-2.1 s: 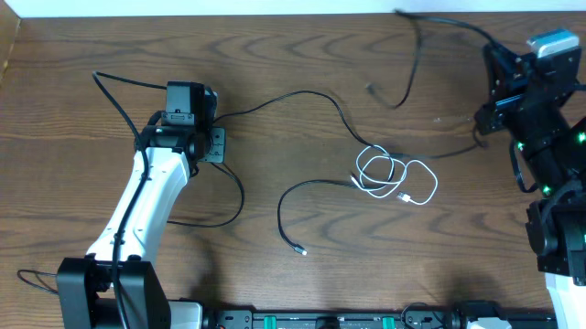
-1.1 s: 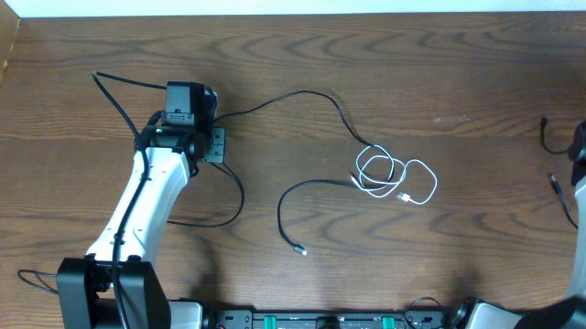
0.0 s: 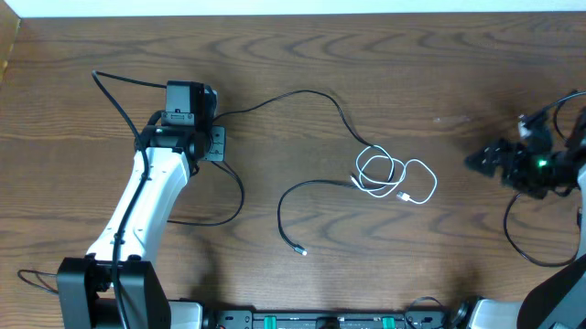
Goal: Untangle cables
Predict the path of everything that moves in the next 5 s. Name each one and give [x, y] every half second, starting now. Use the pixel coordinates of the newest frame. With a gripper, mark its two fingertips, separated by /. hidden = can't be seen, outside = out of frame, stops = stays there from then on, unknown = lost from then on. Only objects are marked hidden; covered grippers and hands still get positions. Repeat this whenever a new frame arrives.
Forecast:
short black cable: [549, 186] [549, 186] [549, 186] [551, 187] [561, 194] [568, 198] [568, 199] [568, 199] [571, 199] [577, 197] [579, 149]
robot's left gripper: [207, 137]/[209, 138] [207, 134]/[209, 134] [209, 134]/[211, 134] [199, 132]/[225, 135] stops
robot's right gripper: [468, 159]/[500, 176] [445, 204]/[482, 225] [446, 231]/[484, 258] [467, 209]/[504, 236] [521, 215]/[555, 251] [560, 220]/outside [569, 202]/outside [514, 193]/[533, 226] [512, 208]/[543, 242] [553, 214]/outside [584, 239]/outside

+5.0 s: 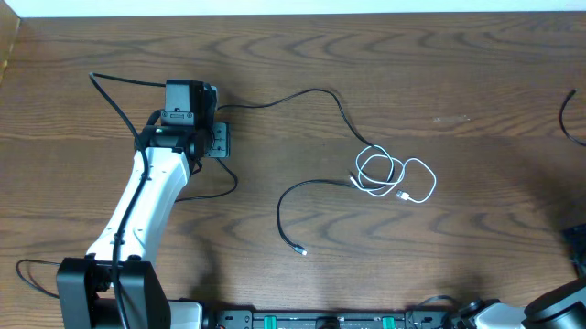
short black cable: [579, 144] [577, 203] [568, 209] stops
robot's right gripper: [583, 241]/outside [540, 190]/[560, 225] [575, 159]/outside [515, 140]/[552, 159] [410, 143]/[448, 148] [397, 158]/[420, 164] [391, 171]/[400, 173] [402, 169]/[403, 170] [402, 167]/[402, 167] [409, 109]/[409, 109] [395, 148]/[431, 156]

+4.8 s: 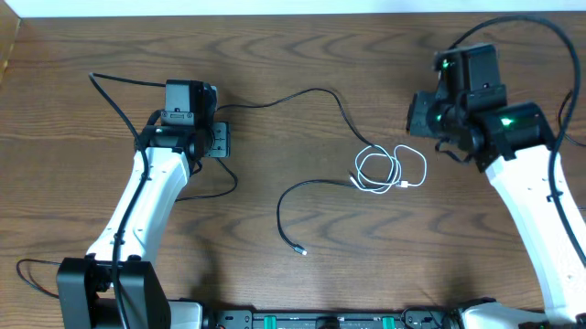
white cable: [387, 170] [387, 170] [387, 170] [387, 171] [397, 169] [390, 127] [375, 125] [368, 127] stops
robot's left gripper: [199, 133]/[225, 135] [199, 132]/[225, 134] [199, 132]/[225, 134] [199, 132]/[226, 134] [199, 132]/[226, 134] [199, 132]/[225, 134] [199, 132]/[225, 134] [219, 124]/[244, 128] [277, 115]/[295, 126] [292, 115]/[321, 146] [290, 120]/[322, 141]
robot's right gripper: [412, 117]/[421, 118] [388, 168]/[412, 177] [385, 177]/[400, 187] [390, 179]/[390, 179] [409, 170]/[409, 170] [397, 118]/[397, 118] [379, 133]/[379, 133] [376, 135]/[376, 135] [371, 133]/[371, 133] stops

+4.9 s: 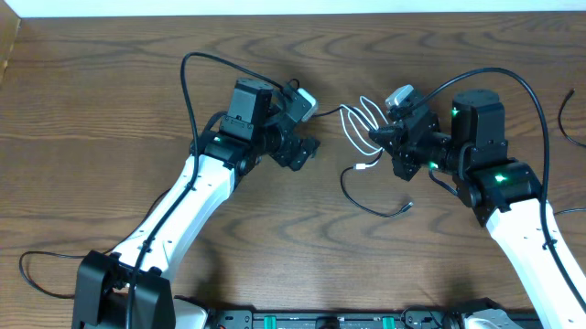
long black cable: [233, 167] [233, 167] [233, 167] [232, 167] [230, 167] [229, 168] [228, 169] [222, 171] [216, 174] [221, 176] [225, 180]
white cable: [364, 128] [364, 130] [362, 128] [347, 134] [340, 143] [347, 142] [354, 142] [343, 138] [333, 136] [347, 141] [359, 151]
robot's left gripper: [292, 116]/[320, 144] [292, 126]/[326, 117] [306, 123]/[324, 99] [309, 127]/[320, 96] [312, 112]/[313, 110] [295, 113]/[295, 111] [276, 112]/[277, 110] [242, 104]/[242, 102] [244, 106]/[244, 105] [264, 111]/[264, 109] [280, 116]/[281, 115]
robot's right gripper: [371, 134]/[371, 134] [371, 136]/[371, 136] [368, 134]/[368, 134] [351, 144]/[351, 144] [341, 154]/[341, 154] [359, 146]/[359, 146] [369, 145]/[373, 142] [410, 140]/[414, 139] [368, 154]/[397, 129] [326, 158]/[348, 125] [322, 158]/[346, 124]

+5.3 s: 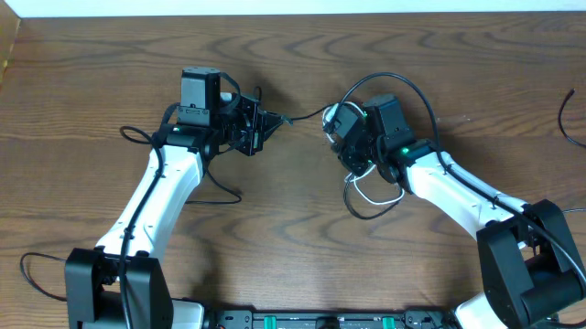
long black cable: [225, 181] [225, 184] [220, 184] [210, 186] stops
white cable: [361, 154] [363, 166] [395, 153] [461, 156] [492, 160] [510, 167] [497, 171] [475, 182] [469, 191] stops
robot's left gripper: [283, 117]/[283, 116] [249, 120]/[250, 119] [184, 155]/[184, 153] [139, 175]/[139, 173] [137, 175]/[137, 173] [132, 177]/[132, 176] [151, 168]/[151, 166] stops
robot's right gripper: [333, 147]/[339, 139] [338, 150]/[338, 150] [417, 114]/[417, 114] [518, 105]/[518, 105] [574, 92]/[574, 92] outside [584, 118]/[584, 118] [510, 155]/[520, 157] [453, 143]/[492, 152] [405, 148]/[433, 155] [382, 192]/[415, 211]

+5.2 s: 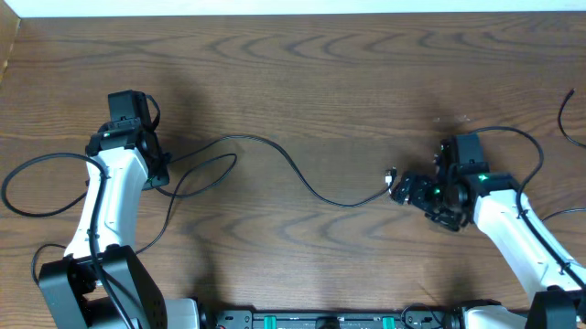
long black cable: [210, 184] [210, 184] [210, 184] [210, 184] [212, 187] [216, 190] [227, 193] [233, 195] stops
white cable: [469, 191] [470, 197] [472, 196] [483, 171] [519, 155] [537, 146] [529, 146] [524, 146] stops
robot's left gripper: [151, 166]/[150, 164] [151, 166]/[150, 164] [151, 166]/[150, 164] [151, 167]/[151, 166] [154, 172]/[155, 171] [175, 163]/[175, 161] [206, 155]/[207, 154] stops
robot's right gripper: [393, 193]/[428, 214] [417, 181]/[418, 182] [436, 219]/[436, 219] [456, 160]/[456, 160] [520, 134]/[520, 134] [544, 119]/[544, 119] [516, 138]/[516, 138] [511, 145]/[511, 145] stops

